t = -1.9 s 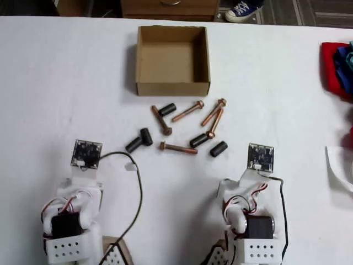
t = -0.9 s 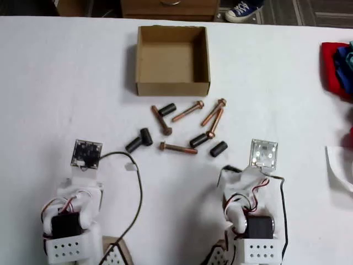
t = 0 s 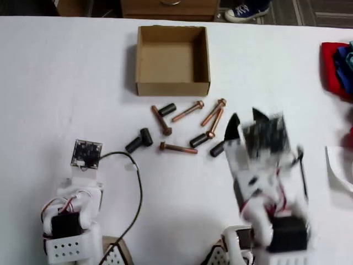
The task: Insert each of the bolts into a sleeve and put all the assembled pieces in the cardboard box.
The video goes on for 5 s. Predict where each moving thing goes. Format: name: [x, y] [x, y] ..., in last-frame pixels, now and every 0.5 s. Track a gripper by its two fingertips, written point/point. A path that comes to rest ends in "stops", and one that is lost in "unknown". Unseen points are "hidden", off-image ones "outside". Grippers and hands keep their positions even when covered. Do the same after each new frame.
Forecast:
copper bolt: [215, 124] [215, 124] hidden hidden hidden hidden [213, 115] stops
right gripper: [235, 113]/[253, 107] [230, 131]/[247, 125] [218, 139]/[236, 136] [213, 157]/[230, 151] [215, 152]/[231, 145] [217, 146]/[231, 141] [219, 140]/[232, 137] [226, 147]/[237, 144] [233, 157]/[244, 154] [241, 168]/[252, 163] [240, 169]/[250, 165]

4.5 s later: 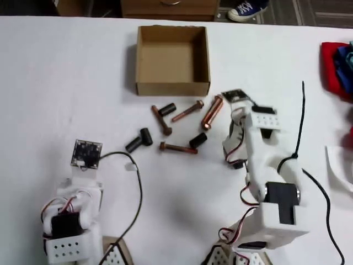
left gripper: [83, 198]/[89, 199] [83, 198]/[89, 199] [83, 198]/[89, 199] [83, 198]/[89, 199] [83, 198]/[89, 199] [77, 190]/[84, 191] [59, 156]/[66, 157] [55, 123]/[63, 123] [85, 126]/[94, 125] [128, 134]/[137, 135] [156, 138]/[166, 140]
right gripper: [241, 168]/[252, 163] [240, 169]/[250, 165] [238, 169]/[248, 166] [239, 175]/[249, 172] [240, 182]/[250, 179] [240, 187]/[250, 183] stops

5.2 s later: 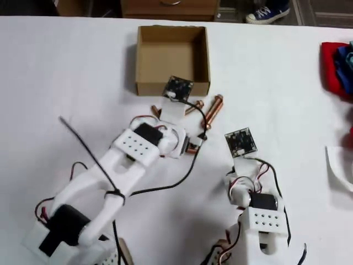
copper bolt: [178, 148] [178, 148] [178, 147] [178, 146] [175, 145] [167, 145] [159, 150] [151, 155] hidden [157, 156] [156, 155]
left gripper: [163, 138]/[173, 140] [163, 141]/[175, 138] [163, 145]/[177, 141] [165, 146]/[179, 142] [162, 146]/[175, 142] [154, 146]/[167, 143] [148, 149]/[160, 149] [142, 151]/[154, 155] [141, 148]/[151, 158] [152, 147]/[161, 156] [154, 146]/[162, 153]

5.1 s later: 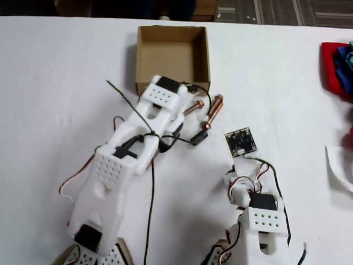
black sleeve: hidden hidden hidden hidden [194, 141] [191, 135] [188, 129] [186, 130] [185, 133] hidden hidden
copper bolt: [156, 155] [157, 152] [143, 141] [141, 136] [147, 118] [157, 111] [168, 104] [173, 105] [178, 112] [182, 124] [184, 132]
left gripper: [154, 145]/[162, 152] [155, 145]/[162, 151] [144, 127]/[151, 132] [136, 126]/[146, 128] [141, 109]/[153, 112] [149, 102]/[162, 103] [157, 94]/[171, 95] [162, 95]/[176, 96] [168, 99]/[181, 103] [175, 112]/[187, 120] [160, 127]/[174, 134]
right gripper: [240, 186]/[250, 183] [240, 186]/[250, 183] [240, 186]/[250, 183] [217, 169]/[227, 164] [187, 142]/[196, 135] [183, 135]/[192, 128] [179, 128]/[189, 121] [178, 129]/[188, 121] [178, 132]/[188, 124] [178, 132]/[189, 125] [178, 135]/[190, 128]

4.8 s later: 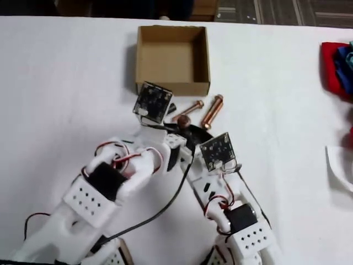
black sleeve: hidden [185, 141] hidden hidden hidden hidden hidden hidden hidden [202, 75] [201, 75]
copper bolt: [184, 129] [185, 138] hidden hidden hidden hidden hidden hidden hidden [202, 72] [201, 72]
left gripper: [178, 124]/[190, 131] [132, 132]/[150, 138] [100, 142]/[116, 146] [81, 144]/[95, 147] [81, 139]/[95, 141] stops
right gripper: [178, 132]/[189, 125] [178, 138]/[191, 133] [203, 91]/[215, 87] [211, 61]/[223, 58] [197, 60]/[208, 59] [191, 66]/[202, 63] [192, 73]/[203, 70] [192, 76]/[205, 73] [198, 72]/[214, 68] [213, 66]/[228, 63] [220, 77]/[233, 74]

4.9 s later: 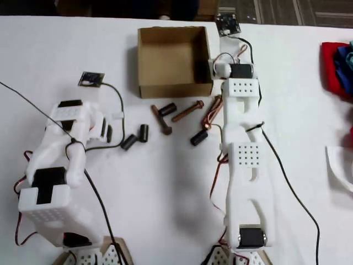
left gripper: [81, 139]/[95, 141] [81, 139]/[95, 141] [79, 139]/[94, 140] [71, 139]/[86, 138] [61, 139]/[76, 136] stops
right gripper: [220, 77]/[233, 74] [219, 78]/[233, 75] [219, 85]/[234, 82] [214, 89]/[229, 85] [202, 101]/[218, 96] [193, 129]/[209, 124] [194, 140]/[208, 134] [196, 149]/[208, 143] [194, 161]/[205, 155] [192, 173]/[202, 167] [192, 172]/[202, 167]

